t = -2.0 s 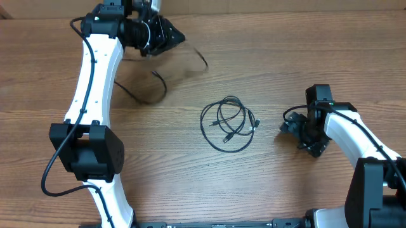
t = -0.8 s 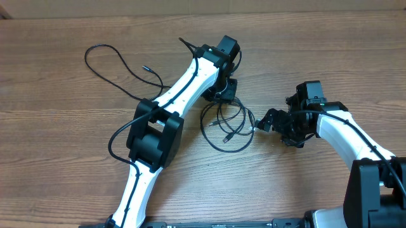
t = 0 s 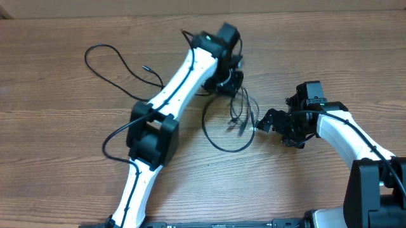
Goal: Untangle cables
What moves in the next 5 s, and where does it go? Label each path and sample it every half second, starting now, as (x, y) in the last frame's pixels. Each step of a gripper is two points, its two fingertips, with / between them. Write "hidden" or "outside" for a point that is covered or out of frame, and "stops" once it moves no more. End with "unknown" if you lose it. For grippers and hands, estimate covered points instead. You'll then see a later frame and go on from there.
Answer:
thin black cable with white tag: (235, 117) (235, 116) (236, 117) (236, 117) (238, 120) (243, 121) (255, 114) (250, 113) (255, 108) (248, 104) (238, 106)
thin black USB cable: (231, 122) (232, 119) (234, 120) (236, 120) (238, 122) (243, 123) (256, 116) (254, 115) (256, 111) (256, 111) (256, 108)
robot's left gripper: (233, 97)/(233, 97) (234, 95)/(234, 95) (244, 101)/(244, 101) (239, 104)/(240, 104) (232, 107)/(232, 107) (244, 108)/(244, 108) (256, 106)/(256, 106) (261, 102)/(261, 102) (265, 93)/(265, 93) (242, 87)/(242, 87) (198, 84)/(198, 84)
robot's right gripper: (259, 128)/(282, 139) (259, 119)/(282, 129) (261, 113)/(267, 116) (274, 117)/(274, 117) (290, 128)/(290, 128) (251, 104)/(263, 104) (265, 90)/(279, 100) (245, 92)/(258, 99) (254, 105)/(257, 107) (277, 121)/(278, 122) (293, 130)/(293, 130)

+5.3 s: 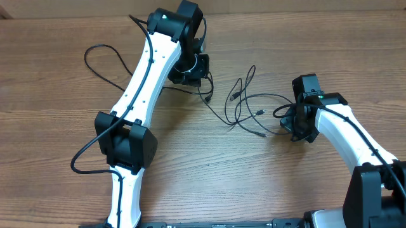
thin black cable with white tag: (232, 108) (187, 92) (133, 90) (112, 114) (123, 126) (129, 135) (125, 139) stops
thin black USB cable: (257, 106) (253, 107) (248, 108) stops
robot's left gripper: (199, 85)/(199, 85) (149, 54)/(149, 54) outside outside (49, 77)/(49, 77) (71, 129)/(72, 129) (112, 99)/(120, 93) (167, 105)/(187, 113) (176, 151)/(195, 161) (180, 147)/(195, 155) (182, 132)/(197, 141)

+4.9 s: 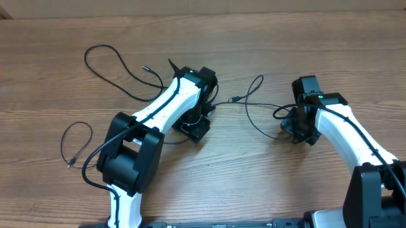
robot's left gripper: (181, 133)/(196, 143) (184, 146)/(189, 149) (190, 129)/(190, 129) (143, 90)/(156, 91) (157, 101)/(170, 101) (161, 105)/(176, 98) (160, 101)/(175, 91) (163, 101)/(178, 93) (162, 104)/(176, 96) stops

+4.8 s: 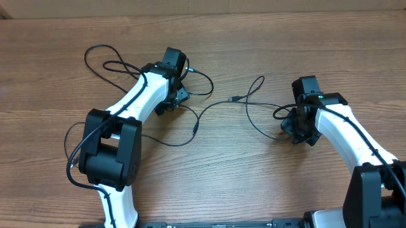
thin black cable with white tag: (126, 137) (126, 137) (126, 139) (124, 138) (100, 136) (76, 144) (72, 146) (72, 146) (72, 146) (83, 141) (85, 140)
robot's left gripper: (162, 108)/(178, 97) (162, 111)/(178, 102) (169, 108)/(172, 106) (159, 104)/(159, 104) (83, 97)/(84, 96) outside outside outside outside (5, 138)/(15, 113) (72, 129)/(90, 111)

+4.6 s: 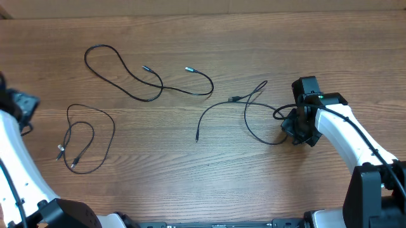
thin black cable with white tag: (85, 140) (85, 140) (85, 140) (82, 139) (74, 135) (67, 126) (63, 124) stops
robot's left gripper: (16, 132)/(29, 108) (82, 133)/(101, 116) (89, 120)/(108, 105) (96, 116)/(107, 107) (76, 103)/(76, 103) (30, 110)/(50, 88) (82, 89)/(105, 73) (160, 76)/(187, 84) (181, 79)/(202, 95) (187, 96)/(194, 100) (184, 83)/(198, 94)
robot's right gripper: (294, 136)/(295, 137) (294, 136)/(295, 137) (294, 136)/(296, 137) (295, 139)/(296, 139) (295, 140)/(296, 141) (295, 140)/(296, 140) (293, 138)/(298, 141) (285, 132)/(303, 144) stops

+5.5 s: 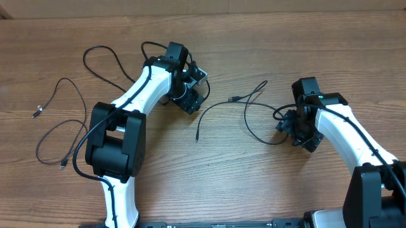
thick black cable with silver plugs: (144, 79) (144, 79) (144, 79) (143, 81) (136, 82) (119, 88) (100, 99) (97, 102) (106, 103) (114, 104) (116, 104)
robot's left gripper: (181, 96)/(198, 108) (183, 96)/(199, 107) (191, 97)/(203, 110) (188, 102)/(188, 102) (165, 85)/(165, 85) (123, 101)/(123, 101) (52, 102)/(52, 102) (55, 99)/(55, 99) (43, 103)/(71, 88) (125, 76)/(134, 73) (153, 106)/(153, 106)

